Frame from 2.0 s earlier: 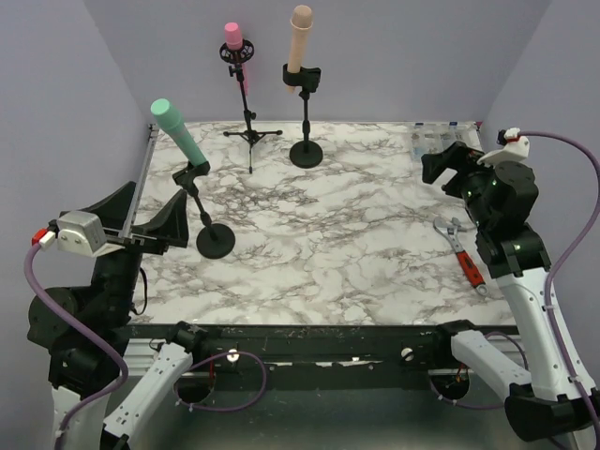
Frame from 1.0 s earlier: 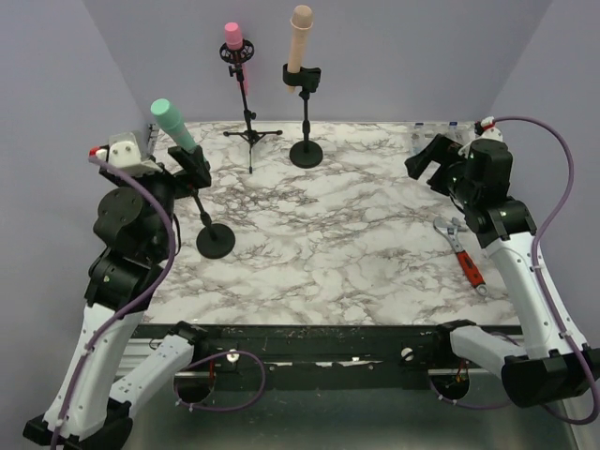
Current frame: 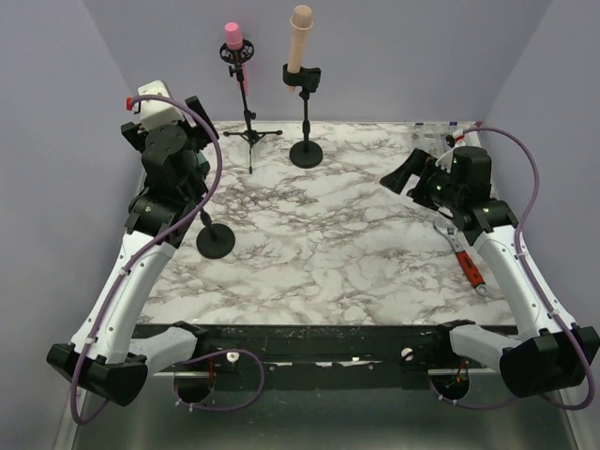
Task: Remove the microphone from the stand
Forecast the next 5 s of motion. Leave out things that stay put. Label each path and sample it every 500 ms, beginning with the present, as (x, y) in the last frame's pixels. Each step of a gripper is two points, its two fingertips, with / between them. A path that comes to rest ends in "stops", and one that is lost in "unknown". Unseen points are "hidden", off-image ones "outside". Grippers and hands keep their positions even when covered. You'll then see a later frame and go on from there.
green microphone: (179, 134) (184, 136) (207, 143) (245, 157) (258, 168) (265, 171) (277, 169) (280, 167) (280, 165) (278, 164) (275, 162)
black round-base stand with forked clip: (206, 216) (208, 216) (215, 216) (236, 219) (261, 236) (270, 242) (275, 241) stops
robot's left gripper: (155, 126)/(193, 111) (166, 123)/(185, 117) (187, 127)/(207, 126) (247, 139)/(265, 146) (261, 148)/(278, 158) (263, 148)/(290, 165) (245, 152)/(281, 178) (250, 199)/(280, 227) (258, 188)/(279, 222) (269, 185)/(281, 217) (273, 196)/(275, 203)
robot's right gripper: (384, 180)/(408, 192) (370, 184)/(393, 193) (344, 196)/(367, 200) (317, 207)/(342, 206) (293, 209)/(317, 200) (265, 209)/(291, 189) (263, 185)/(293, 166) (267, 181)/(285, 168) (268, 182)/(279, 171) (264, 182)/(275, 171) (262, 181)/(273, 170)

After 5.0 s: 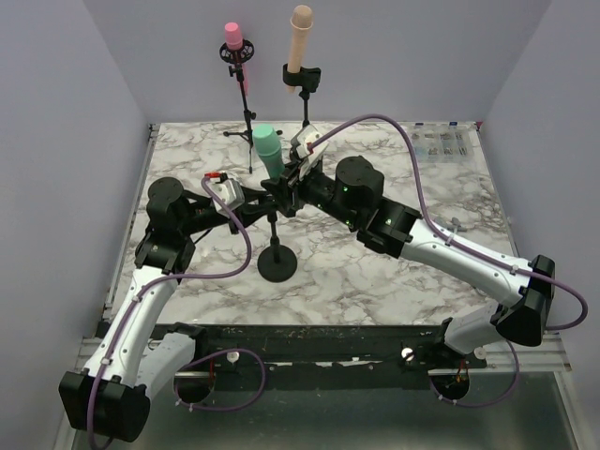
green microphone: (274, 163) (288, 143) (359, 145) (368, 152) (373, 154) (362, 175) (349, 200) (367, 223) (387, 204) (388, 182) (390, 160)
robot's left gripper: (273, 197)/(275, 203) (272, 193)/(276, 202) (274, 197)/(280, 207) (273, 200)/(281, 208) (276, 208)/(284, 215) (264, 211)/(289, 235) (237, 159)/(274, 183) (224, 176)/(262, 197) (220, 176)/(259, 198) (223, 176)/(262, 199) (229, 176)/(267, 198)
robot's right gripper: (262, 182)/(273, 170) (270, 160)/(283, 148) (337, 149)/(353, 142) (340, 159)/(356, 153) (348, 160)/(363, 154) (345, 168)/(361, 162) (339, 203)/(353, 199) (365, 217)/(378, 216) (388, 200)/(400, 200) (392, 173)/(403, 173) (387, 161)/(397, 160)

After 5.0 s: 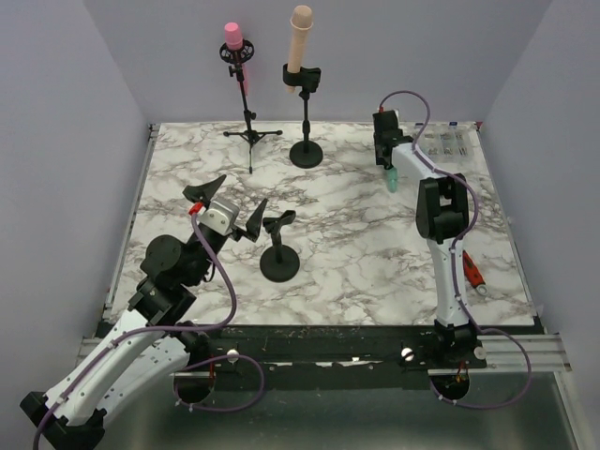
robot's left gripper: (229, 176)/(267, 198) (228, 176)/(266, 197) (230, 176)/(267, 198) (229, 176)/(267, 198) (222, 175)/(261, 196) (206, 174)/(249, 191) (207, 174)/(249, 190) (211, 174)/(252, 191) (220, 175)/(260, 192) (236, 135)/(277, 146) (246, 129)/(286, 138)
robot's right gripper: (386, 161)/(397, 160) (380, 157)/(398, 157) (376, 156)/(403, 155) (378, 125)/(409, 128) (348, 80)/(374, 82) (306, 62)/(329, 54) (296, 66)/(318, 57) (300, 85)/(323, 72) (299, 93)/(321, 81) (300, 114)/(320, 104) (298, 121)/(312, 114)

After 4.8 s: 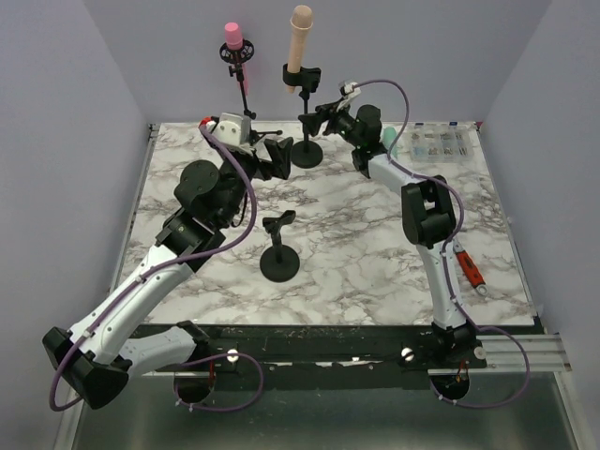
beige microphone: (298, 47) (296, 47) (297, 63) (297, 74) (295, 76) (292, 77) (291, 77) (291, 78) (289, 78) (286, 78) (271, 63)
black round-base stand with ring holder: (305, 119) (304, 119) (303, 136) (302, 148) (301, 151) (300, 152) (299, 152) (299, 152) (297, 153) (292, 157) (291, 156)
robot's left gripper: (251, 128)/(291, 137) (218, 145)/(259, 154) (227, 142)/(269, 152) (259, 89)/(295, 102) (276, 68)/(308, 83) (290, 61)/(302, 67) (289, 61)/(301, 68) (290, 61)/(302, 68) (291, 62)/(303, 68) (289, 65)/(301, 72) (275, 50)/(289, 57)
robot's right gripper: (299, 117)/(315, 109) (296, 120)/(302, 117) (296, 133)/(299, 131) (297, 150)/(299, 148) (296, 151)/(298, 149) (294, 153)/(297, 150) (293, 150)/(313, 136) (293, 124)/(314, 107) (293, 120)/(309, 107) (299, 116)/(304, 112) (296, 117)/(304, 110)

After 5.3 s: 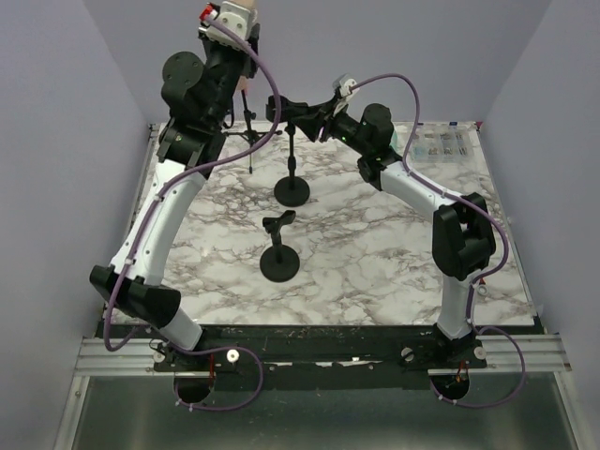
beige microphone: (243, 39) (220, 84) (237, 132) (262, 158) (263, 160) (265, 162) (269, 162) (305, 155) (340, 149) (365, 149) (370, 157)
robot's left gripper: (237, 16)/(255, 23) (215, 68)/(233, 73) (238, 113)/(252, 118) (271, 138)/(280, 143) (280, 145)/(287, 149) (281, 145)/(287, 148) (263, 137)/(281, 143) (232, 138)/(253, 133) stops
robot's right gripper: (296, 118)/(304, 110) (294, 123)/(317, 106) (306, 138)/(328, 122) (281, 178)/(277, 164) (277, 191)/(270, 179) (272, 188)/(270, 185) (272, 180)/(270, 177) (318, 136)/(323, 137) (354, 147)/(363, 148) (366, 156)/(375, 156) (370, 166)/(379, 165)

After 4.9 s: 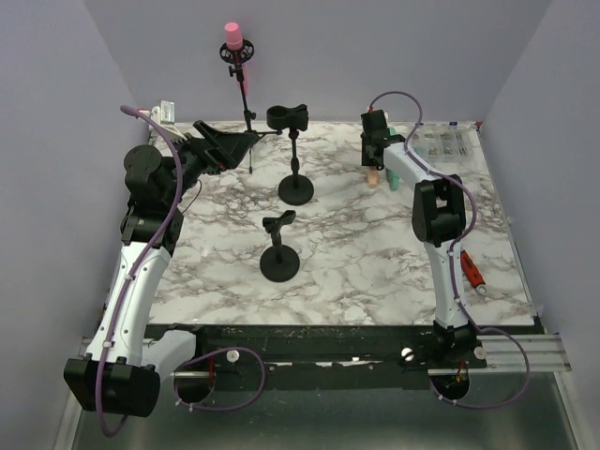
black round-base stand with ring holder: (293, 157) (293, 157) (293, 157) (293, 157) (293, 157) (293, 157) (293, 157) (292, 158) (293, 161) (293, 169) (293, 169)
robot's right gripper: (370, 163)/(378, 163) (371, 166)/(379, 166) (365, 168)/(383, 168) (357, 111)/(385, 115) (309, 115)/(322, 127) (292, 105)/(303, 118) (285, 110)/(296, 119) (285, 112)/(294, 120) (286, 121)/(294, 127) (288, 136)/(296, 144) (286, 126)/(304, 135)

